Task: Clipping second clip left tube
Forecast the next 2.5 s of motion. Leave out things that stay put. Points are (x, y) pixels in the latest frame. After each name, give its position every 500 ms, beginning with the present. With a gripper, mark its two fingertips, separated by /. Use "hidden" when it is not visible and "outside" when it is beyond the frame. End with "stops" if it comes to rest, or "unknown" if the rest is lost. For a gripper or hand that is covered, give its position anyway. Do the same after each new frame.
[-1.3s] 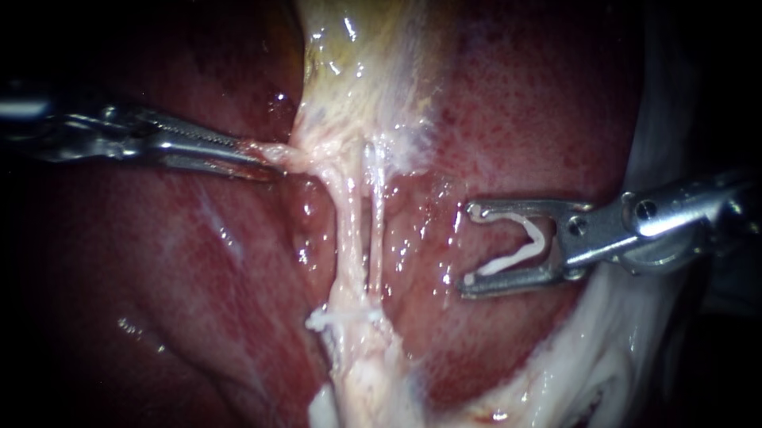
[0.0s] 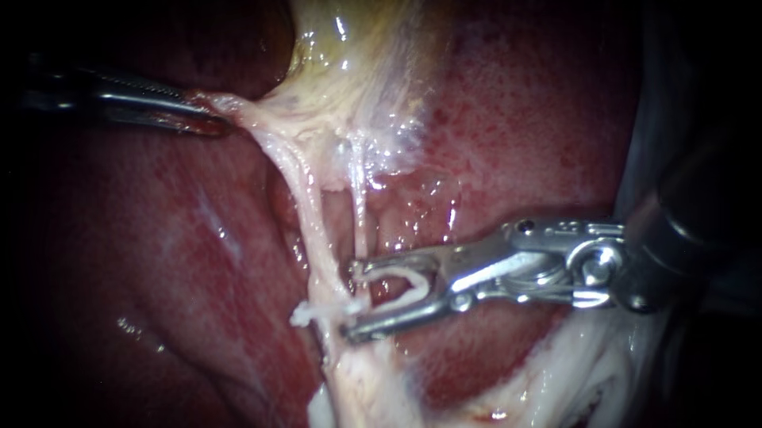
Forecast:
white surgical clip: (392, 295) (378, 287) (362, 289) (335, 297) (315, 310) (305, 318)
right gripper: (352, 269)/(345, 335) (342, 264)/(335, 324) (326, 267)/(317, 324) (296, 277)/(290, 334) (270, 294)/(271, 348) (258, 315)/(259, 346)

